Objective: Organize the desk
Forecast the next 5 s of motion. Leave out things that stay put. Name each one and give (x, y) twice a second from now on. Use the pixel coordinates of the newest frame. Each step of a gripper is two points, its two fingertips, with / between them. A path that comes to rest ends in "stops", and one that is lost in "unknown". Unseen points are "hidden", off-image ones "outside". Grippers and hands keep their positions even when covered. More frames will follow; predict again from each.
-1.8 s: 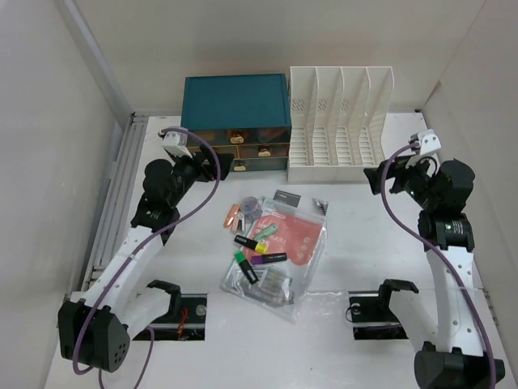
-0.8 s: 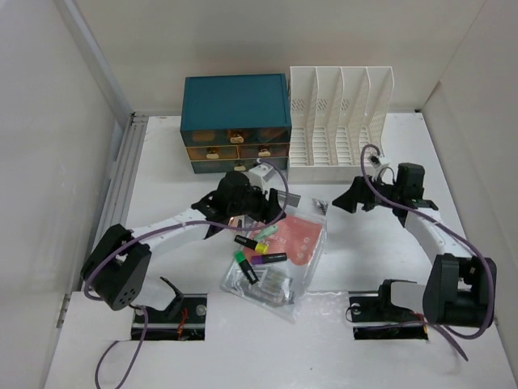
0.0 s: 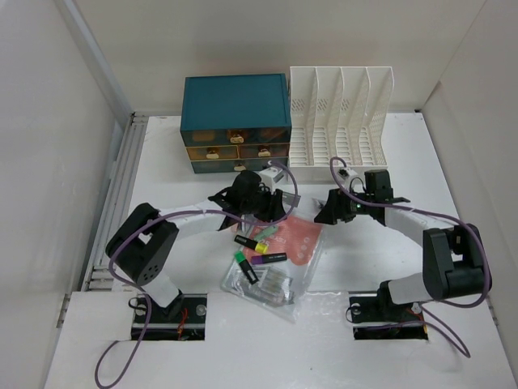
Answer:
clear pouch with red booklet: (276, 257) (271, 259) (266, 259) (269, 258) (270, 258) (270, 258) (265, 260) (260, 262) (264, 259) (276, 242) (286, 221)
yellow-capped highlighter: (251, 244) (247, 245) (243, 246) (245, 245) (246, 244) (246, 244) (244, 245) (241, 245) (243, 244) (245, 234) (229, 237)
purple-capped highlighter: (269, 259) (264, 260) (259, 262) (262, 261) (263, 260) (262, 261) (258, 262) (253, 264) (257, 262) (259, 248) (246, 249)
green-capped highlighter: (246, 267) (240, 268) (236, 268) (238, 268) (239, 267) (238, 267) (234, 267) (228, 267) (233, 265) (238, 258) (232, 260)
mint green utility knife: (265, 233) (262, 235) (259, 236) (261, 235) (262, 234) (262, 234) (260, 236) (258, 238) (260, 235) (264, 221) (252, 230)
robot's left gripper: (279, 212)/(286, 216) (282, 213)/(288, 216) (287, 213)/(292, 216) (286, 210)/(296, 215) (286, 210)/(296, 215) (286, 210)/(296, 215) (286, 210)/(296, 215) (286, 210)/(295, 215) (284, 209)/(296, 215) (274, 186)/(289, 191) (276, 185)/(289, 191)
robot's right gripper: (314, 219)/(325, 216) (309, 224)/(316, 221) (310, 226)/(310, 226) (315, 217)/(317, 216) (317, 218)/(323, 215) (316, 226)/(321, 226) (312, 229)/(317, 227) (306, 237)/(308, 236) (308, 234)/(308, 234) (321, 212)/(321, 212) (332, 189)/(332, 189)

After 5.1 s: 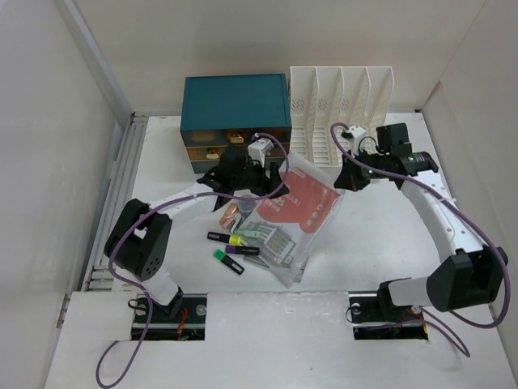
clear pouch with red booklet: (288, 216) (293, 208) (295, 206) (294, 207) (295, 204) (296, 208) (295, 199) (295, 189) (295, 180) (296, 173) (320, 144)
robot's left gripper: (274, 184)/(288, 189) (270, 175)/(285, 180) (268, 166)/(279, 172) (274, 174)/(280, 179) (274, 177)/(280, 182) (278, 187)/(279, 188) (282, 188)/(282, 188) (274, 170)/(274, 171) (274, 165)/(274, 167) (274, 157)/(274, 158) (261, 145)/(265, 157)
robot's right gripper: (334, 184)/(334, 184) (338, 176)/(338, 176) (341, 174)/(341, 174) (334, 182)/(334, 182) (335, 184)/(335, 184) (334, 184)/(334, 184) (337, 183)/(337, 181) (342, 180)/(345, 168) (337, 180)/(336, 165) (335, 176)/(335, 176) (360, 155)/(360, 155)

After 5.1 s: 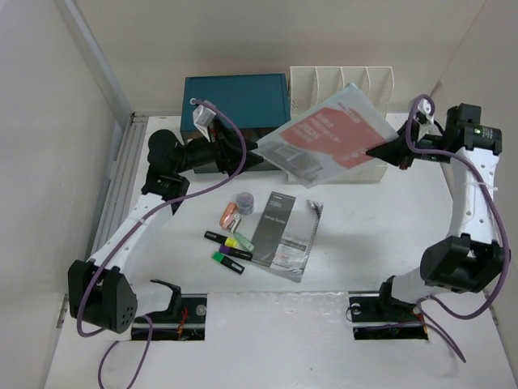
clear pouch with red booklet: (327, 136) (355, 118) (368, 110) (383, 83) (420, 35) (355, 72) (356, 83) (369, 89) (353, 99) (335, 107) (332, 106)
robot's left gripper: (257, 144)/(262, 156) (243, 148)/(250, 164) (237, 165)/(247, 180) (237, 167)/(247, 183) (236, 169)/(246, 184) (234, 173)/(244, 189) (232, 173)/(243, 191) stops
robot's right gripper: (367, 150)/(367, 150) (402, 133)/(402, 133) (421, 107)/(421, 107) (442, 68)/(442, 68) (464, 54)/(464, 54) (385, 95)/(385, 95) (386, 104)/(386, 104) (388, 111)/(388, 111) (371, 117)/(371, 117) (347, 120)/(347, 120) (346, 118)/(346, 118)

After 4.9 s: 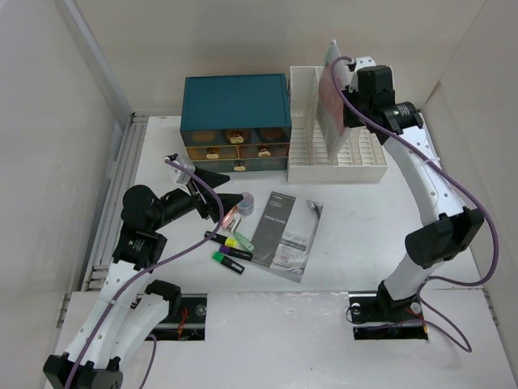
clear pouch with red booklet: (333, 105) (331, 110) (323, 112) stops
grey setup guide: (286, 235) (286, 235) (286, 235) (286, 235) (286, 235) (286, 235) (286, 235) (286, 235) (286, 235) (294, 230) (319, 202)
robot's left gripper: (230, 177)/(242, 194) (230, 177)/(242, 194) (229, 177)/(242, 195) (229, 178)/(242, 195) (252, 195)/(257, 200) (267, 218)/(271, 220) (266, 217)/(271, 219) (262, 217)/(268, 219) (266, 216)/(272, 218) (271, 218)/(280, 221) (285, 207)/(297, 215)
robot's right gripper: (347, 115)/(347, 115) (346, 122)/(346, 122) (338, 124)/(357, 120) (339, 141)/(344, 136) (312, 214)/(321, 200) (318, 208)/(333, 202) (315, 214)/(329, 212) (308, 218)/(321, 215) (303, 219)/(313, 216) (310, 216)/(312, 216) (335, 185)/(337, 183)

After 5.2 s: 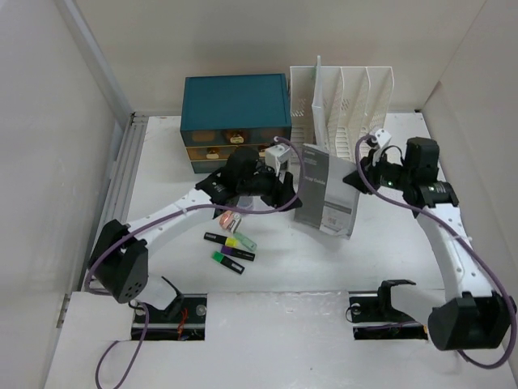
grey setup guide: (328, 191) (360, 136) (388, 108) (366, 99) (364, 97) (374, 96) (358, 107) (354, 108) (353, 110) (354, 114) (357, 118)
robot's left gripper: (290, 193)/(301, 203) (280, 181)/(291, 192) (275, 179)/(290, 193) (271, 174)/(288, 191) stops
robot's right gripper: (343, 177)/(345, 175) (401, 121)/(406, 119) (409, 106)/(414, 106) (380, 95)/(385, 94) (383, 100)/(388, 99) (389, 99)/(395, 98) (367, 108)/(372, 107) (362, 105)/(367, 104) (359, 107)/(363, 106) (352, 110)/(356, 110) (358, 111)/(362, 111)

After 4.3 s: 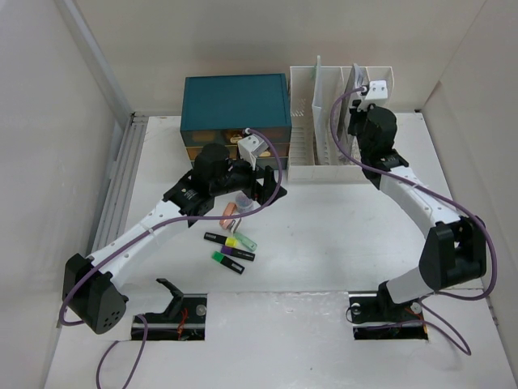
grey setup guide: (353, 113) (356, 116) (359, 120) (361, 123) stops
robot's left gripper: (268, 174)/(286, 191) (268, 174)/(286, 191) (268, 174)/(286, 191) (267, 173)/(286, 190) (236, 153)/(245, 156) (219, 153)/(233, 153) (207, 142)/(231, 143) (199, 138)/(226, 140) stops
robot's right gripper: (353, 109)/(357, 109) (355, 111)/(360, 110) (355, 117)/(365, 116) (358, 107)/(386, 104) (355, 127)/(372, 115) (320, 176)/(332, 158) (278, 221)/(281, 195) (254, 215)/(255, 190) (243, 213)/(246, 189) (241, 212)/(246, 189) (240, 210)/(244, 195)

